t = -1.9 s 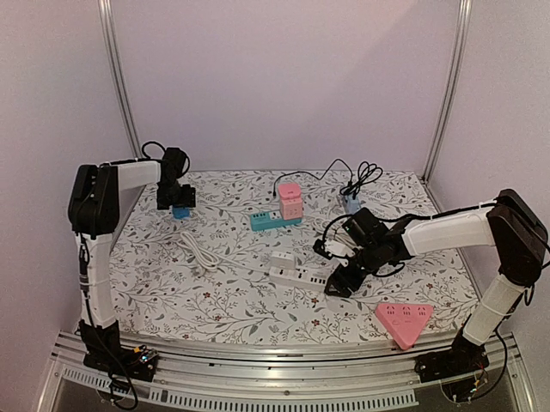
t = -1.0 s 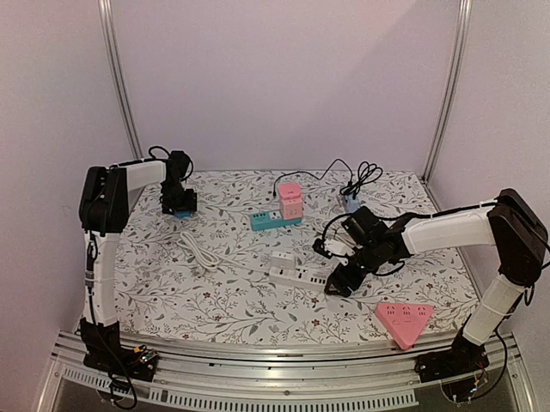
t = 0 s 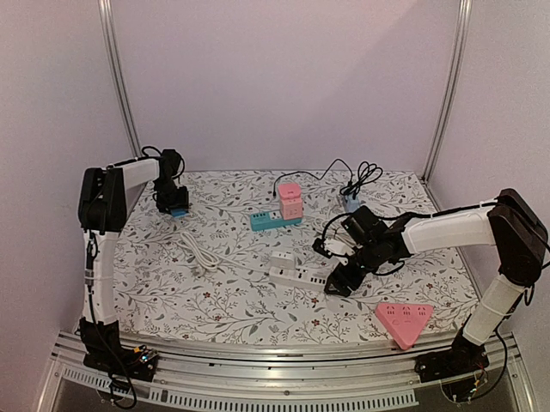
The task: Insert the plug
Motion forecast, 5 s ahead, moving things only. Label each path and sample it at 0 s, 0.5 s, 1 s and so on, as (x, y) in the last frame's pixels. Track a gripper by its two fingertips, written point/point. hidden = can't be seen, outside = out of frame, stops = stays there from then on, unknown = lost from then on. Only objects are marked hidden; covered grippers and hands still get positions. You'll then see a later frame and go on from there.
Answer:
blue plug adapter: (179, 210) (177, 214) (194, 182) (212, 184) (254, 240) (284, 259) (291, 262) (298, 259) (303, 258) (304, 261) (283, 246)
robot's left gripper: (170, 213)/(185, 211) (169, 216)/(184, 215) (178, 186)/(196, 190) (198, 180)/(218, 196) (243, 230)/(251, 260) (278, 243)/(281, 274) (287, 249)/(288, 278) (281, 237)/(287, 284) (249, 216)/(268, 262) (284, 252)/(290, 275) (291, 253)/(293, 258)
robot's right gripper: (326, 291)/(338, 274) (327, 284)/(340, 266) (327, 247)/(344, 227) (329, 197)/(351, 180) (326, 206)/(345, 191) (315, 259)/(323, 238) (295, 261)/(300, 250) (297, 260)/(298, 257) (305, 258)/(305, 254) (306, 261)/(306, 256) (309, 261)/(312, 238)

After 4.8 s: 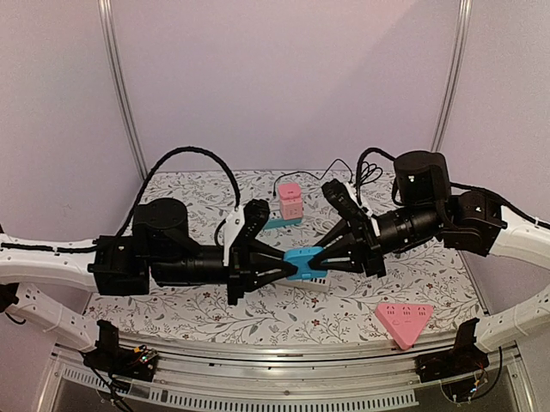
blue plug adapter: (305, 263) (258, 227) (214, 214) (190, 207) (189, 206) (185, 204) (181, 203) stops
white power strip: (300, 277) (300, 277) (296, 274) (281, 261) (275, 254) stops
pink triangular power socket: (404, 322) (404, 322) (404, 322) (404, 322) (404, 322) (404, 322) (404, 322) (396, 326) (384, 332) stops
robot's left gripper: (294, 262)/(295, 265) (252, 226)/(256, 230) (192, 216)/(196, 219) (182, 212)/(187, 215) (180, 210)/(185, 213) (177, 209)/(181, 211) (172, 207)/(176, 210) stops
robot's right gripper: (309, 263)/(308, 258) (331, 251)/(354, 234) (310, 290)/(327, 269) (292, 273)/(299, 260) (289, 266)/(301, 246) (391, 279)/(425, 272) (411, 296)/(439, 314) (377, 279)/(398, 304) (357, 268)/(393, 276) (384, 331)/(417, 323) (384, 357)/(412, 348)

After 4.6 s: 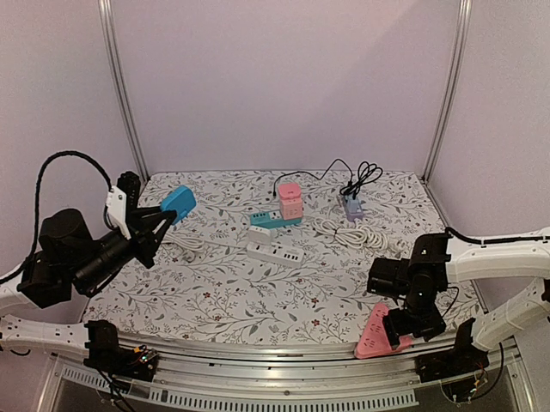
blue plug adapter: (178, 204) (177, 204) (176, 204) (175, 204) (175, 203) (174, 203) (175, 207) (178, 209) (191, 217) (207, 227) (252, 254)
pink triangular power socket: (382, 334) (381, 335) (381, 332) (381, 329) (364, 335) (330, 331) (311, 332) (310, 334) (315, 332) (321, 328) (326, 326)
robot's left gripper: (170, 210)/(174, 213) (169, 210)/(173, 212) (167, 209)/(172, 212) (168, 209)/(172, 212) (168, 210)/(173, 213) (167, 209)/(171, 212) (169, 212)/(173, 216) (171, 215)/(175, 218) (170, 214)/(174, 218) (176, 218)/(180, 221) (243, 253)/(246, 258)
robot's right gripper: (394, 347)/(425, 339) (376, 350)/(404, 341) (346, 325)/(374, 314) (379, 323)/(416, 313) (353, 331)/(386, 335) (325, 314)/(354, 326) (299, 306)/(332, 316) (297, 340)/(319, 304) (290, 341)/(286, 310) (292, 315)/(297, 286) (294, 269)/(315, 236)

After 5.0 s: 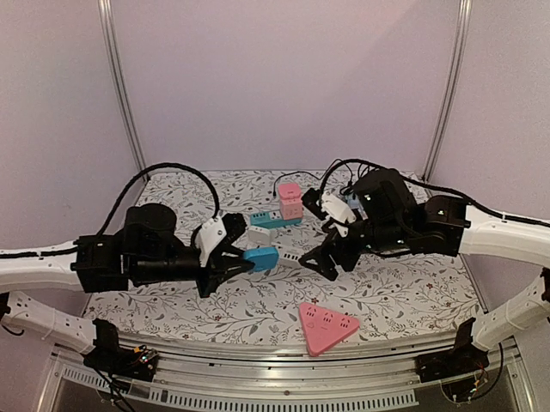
blue plug adapter: (260, 259) (312, 273) (319, 276) (317, 256) (317, 252) (318, 247) (318, 242) (321, 242) stops
robot's left gripper: (250, 258)/(252, 263) (309, 272)/(309, 276) (311, 275)/(310, 280) (295, 250)/(295, 288) (311, 255)/(312, 276) (320, 270)/(320, 271) (315, 269)/(315, 271) (311, 264)/(311, 280) (316, 257)/(320, 284) (319, 261)/(321, 272) (319, 263)/(321, 272)
robot's right gripper: (298, 265)/(320, 234) (324, 287)/(333, 257) (319, 285)/(319, 281) (317, 264)/(318, 260) (318, 260)/(318, 256) (318, 254)/(319, 250) (317, 250)/(317, 245) (323, 251)/(324, 246) (324, 254)/(324, 250) stops

